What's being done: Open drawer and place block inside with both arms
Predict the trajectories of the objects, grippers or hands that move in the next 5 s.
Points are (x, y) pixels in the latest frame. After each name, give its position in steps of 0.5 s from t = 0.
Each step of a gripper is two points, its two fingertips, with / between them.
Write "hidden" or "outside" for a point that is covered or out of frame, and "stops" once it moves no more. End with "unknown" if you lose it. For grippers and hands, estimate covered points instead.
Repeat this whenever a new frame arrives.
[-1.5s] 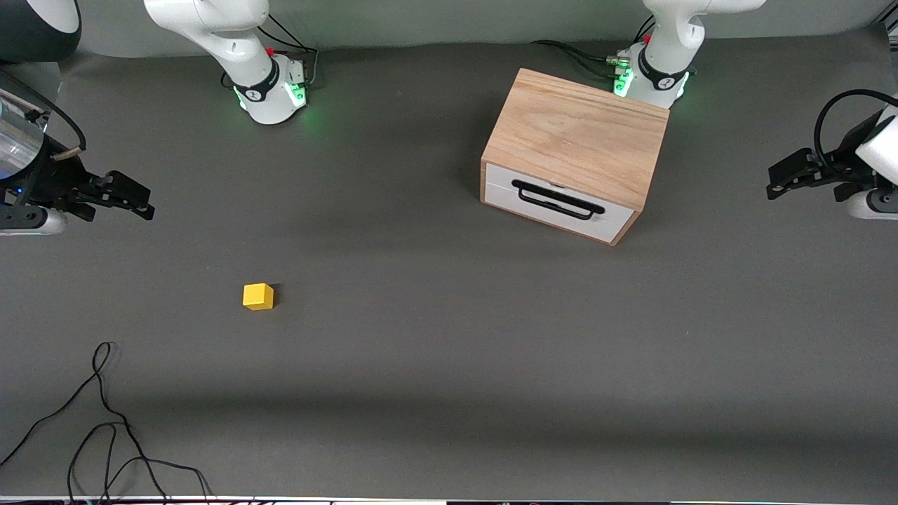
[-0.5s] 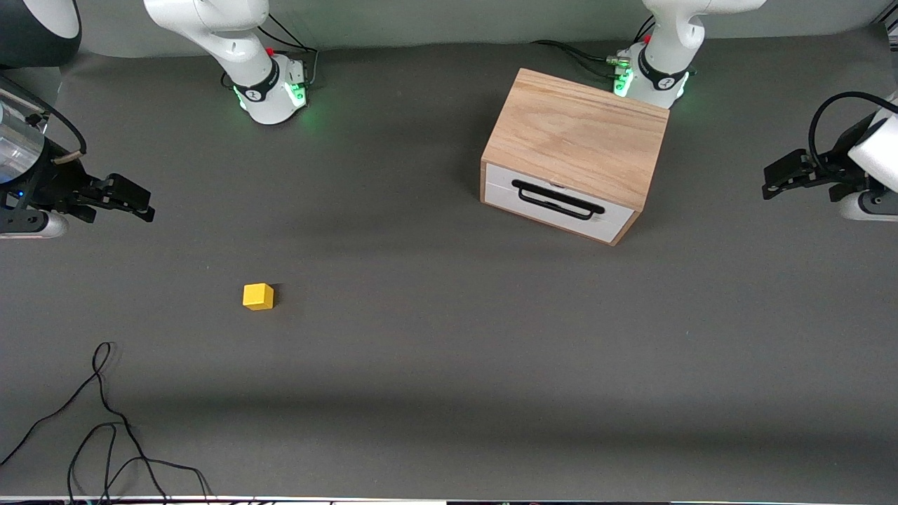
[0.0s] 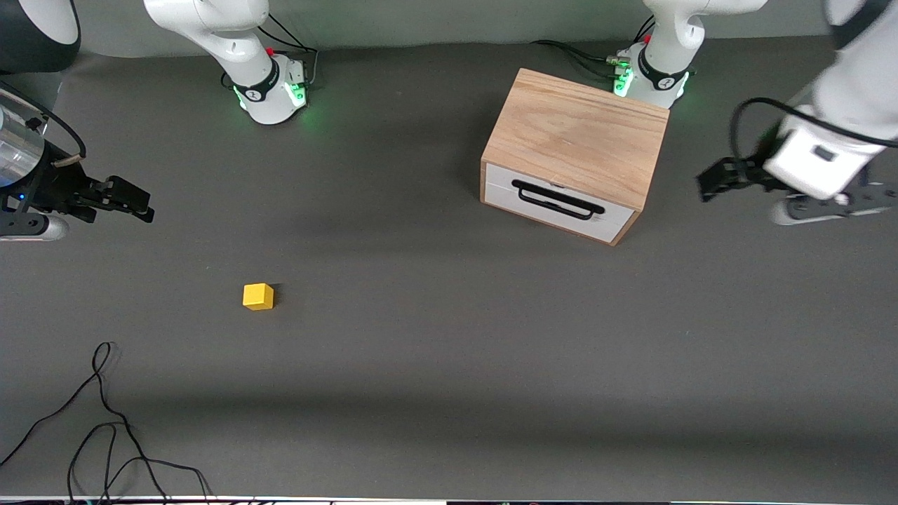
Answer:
robot's left gripper: (705, 196)/(762, 187) (595, 205)/(638, 175) (562, 205)/(588, 163) (557, 192)/(579, 147) (549, 216)/(569, 174) (547, 233)/(564, 193) (547, 239)/(563, 201) (544, 241)/(559, 204) (540, 243)/(555, 206) (540, 246)/(554, 210) (536, 254)/(551, 218)
robot's right gripper: (97, 217)/(150, 217) (97, 217)/(150, 217) (100, 217)/(152, 218) (101, 218)/(153, 218) (119, 232)/(169, 232) (131, 238)/(179, 238) (134, 238)/(182, 238) (134, 239)/(182, 239) (148, 248)/(195, 247) (168, 256)/(213, 255) (173, 260)/(217, 259)

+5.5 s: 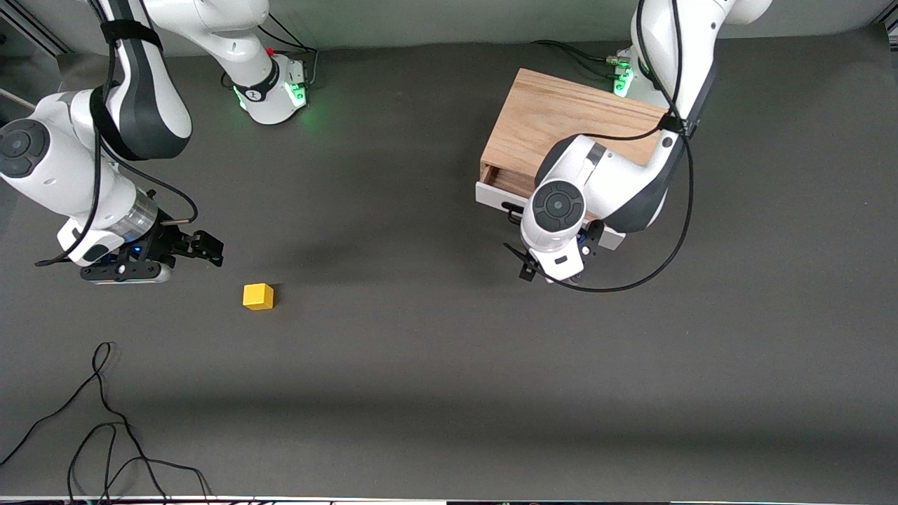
yellow block: (258, 296) (258, 296) (258, 296) (258, 296) (258, 296) (258, 296) (257, 296) (252, 296) (243, 289) (254, 261) (317, 227)
white-fronted wooden drawer: (563, 185) (558, 195) (553, 208) (548, 219) (543, 231) stops
robot's left gripper: (529, 268)/(545, 231) (525, 280)/(540, 243) (521, 294)/(536, 257) (517, 305)/(532, 268) (507, 326)/(523, 290) (514, 337)/(531, 298) (612, 302)/(640, 261) (717, 247)/(761, 217) (755, 207)/(812, 197) (762, 189)/(824, 192) (757, 191)/(819, 194)
robot's right gripper: (175, 263)/(218, 262) (188, 280)/(230, 278) (214, 291)/(252, 289) (228, 295)/(264, 293) (234, 295)/(268, 294) (236, 295)/(270, 294) (239, 295)/(269, 295) (245, 298)/(266, 298) (229, 291)/(253, 288) (233, 259)/(261, 257) (293, 222)/(324, 221)

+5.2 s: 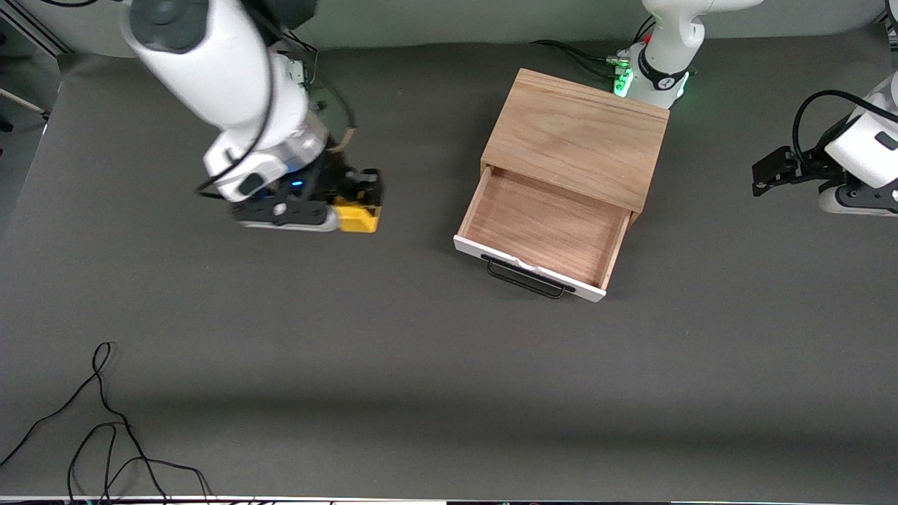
yellow block: (358, 213) (413, 214) (467, 215) (521, 216) stops
robot's right gripper: (343, 209)/(374, 211) (451, 192)/(480, 196) (494, 211)/(519, 214) (507, 212)/(530, 216) (506, 216)/(530, 221) (501, 214)/(540, 222) (496, 205)/(541, 215) (387, 220)/(436, 232) (242, 229)/(290, 238) (132, 220)/(176, 231) (115, 219)/(159, 227)

